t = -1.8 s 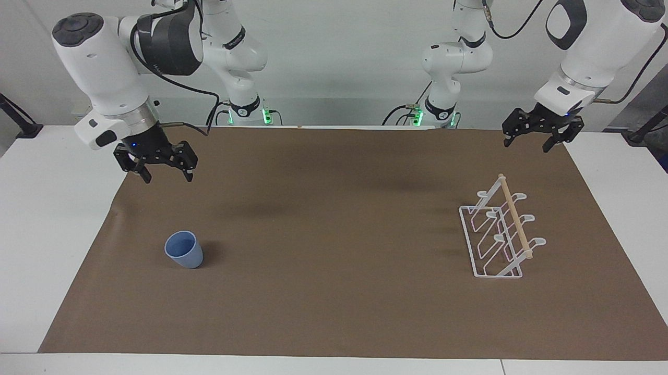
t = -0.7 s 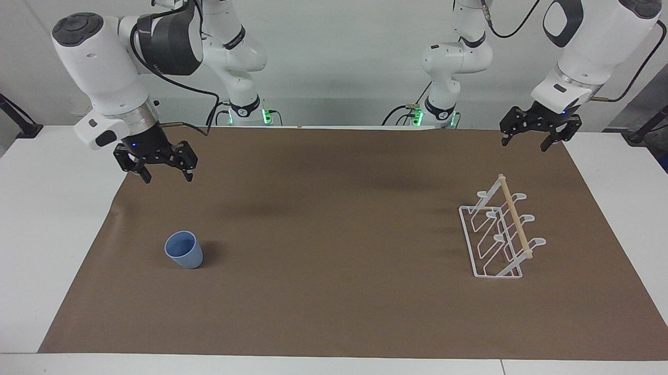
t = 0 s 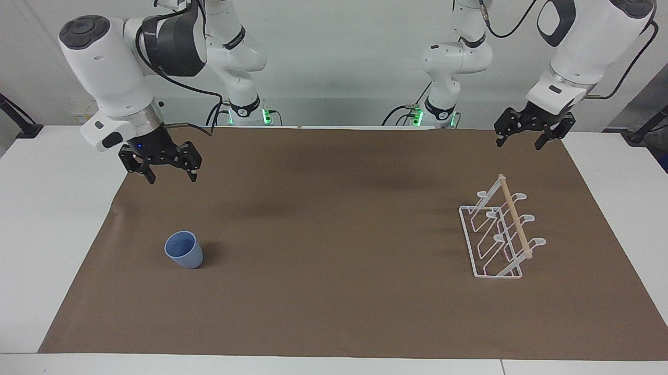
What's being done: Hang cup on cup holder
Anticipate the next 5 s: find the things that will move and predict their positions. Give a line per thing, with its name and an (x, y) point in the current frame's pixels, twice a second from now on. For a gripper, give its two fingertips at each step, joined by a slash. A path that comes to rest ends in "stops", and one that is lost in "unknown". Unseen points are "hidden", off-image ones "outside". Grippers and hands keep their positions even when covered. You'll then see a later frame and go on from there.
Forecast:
blue cup: (184, 250) (184, 250) (184, 250) (184, 250) (184, 250) (184, 250) (184, 250) (184, 250) (185, 249) (187, 249) (189, 221)
robot's right gripper: (155, 181)/(194, 179) (171, 197)/(207, 195) (187, 215)/(221, 212) (185, 222)/(218, 219) (185, 236)/(219, 233) (187, 239)/(221, 236) (187, 244)/(218, 242) (187, 245)/(214, 243) (200, 246)/(202, 246) (202, 247)/(204, 247) (207, 219)/(210, 218)

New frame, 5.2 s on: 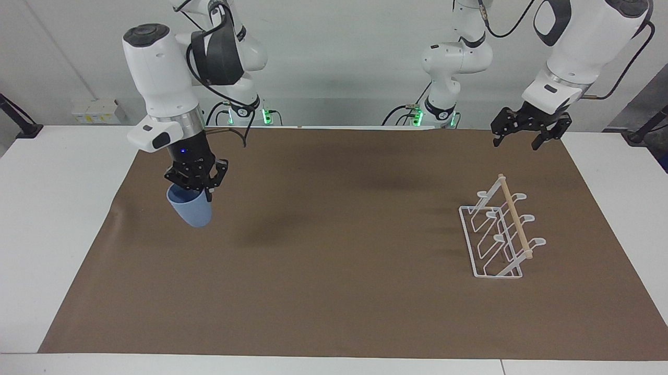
blue cup: (190, 206) (197, 180) (225, 175) (330, 139) (377, 118) (383, 115) (383, 115) (383, 114) (382, 113) stops
robot's left gripper: (497, 143)/(533, 146) (477, 136)/(511, 154) (450, 128)/(474, 156) (415, 125)/(428, 153) (397, 119)/(405, 145) (399, 119)/(406, 145) (392, 113)/(400, 139) (386, 105)/(396, 132) (386, 109)/(394, 131) (385, 109)/(393, 130) (381, 107)/(389, 128)
robot's right gripper: (207, 200)/(210, 199) (213, 172)/(216, 172) (273, 159)/(275, 158) (352, 124)/(354, 123) (393, 102)/(395, 101) (392, 103)/(394, 101) (392, 103)/(394, 101) (392, 103)/(394, 101) (392, 102)/(394, 101) (391, 102)/(393, 100) (379, 110)/(401, 91)

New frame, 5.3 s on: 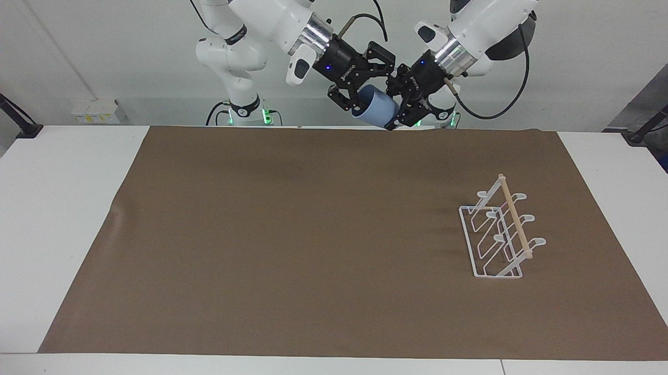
blue cup: (377, 106) (398, 119) (434, 132) (462, 136) (484, 168) (502, 188) (502, 200) (503, 208) (508, 217) (509, 224) (494, 244)
robot's left gripper: (381, 107)/(389, 128) (401, 117)/(410, 137) (440, 125)/(452, 143) (480, 132)/(493, 149) (495, 159)/(503, 178) (517, 178)/(524, 197) (511, 187)/(520, 205) (510, 195)/(519, 213) (520, 201)/(532, 220) (517, 210)/(527, 228) (512, 208)/(524, 232)
robot's right gripper: (373, 111)/(401, 86) (368, 116)/(398, 89) (325, 147)/(358, 127) (261, 163)/(298, 152) (206, 167)/(244, 164) (213, 175)/(248, 173) (208, 176)/(243, 174) (179, 153)/(216, 154) (185, 147)/(222, 148) stops

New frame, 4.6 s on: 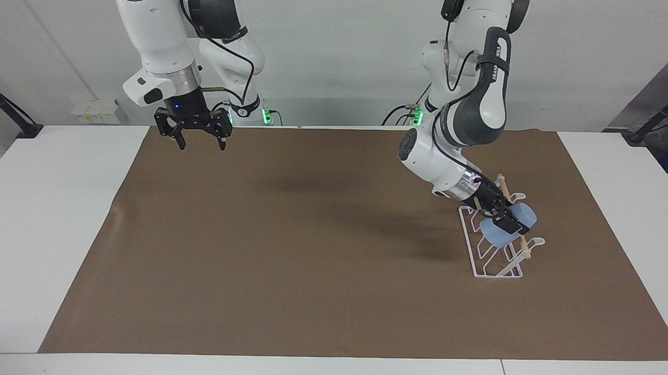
blue cup: (508, 225) (490, 248) stops
robot's left gripper: (516, 211)/(526, 229) (512, 208)/(524, 232) (511, 205)/(527, 228) (502, 180)/(530, 200) (481, 158)/(517, 169) (472, 151)/(508, 159) (477, 155)/(515, 162) (493, 153)/(531, 158) (498, 151)/(536, 154) (500, 142)/(537, 144) (500, 143)/(537, 145)

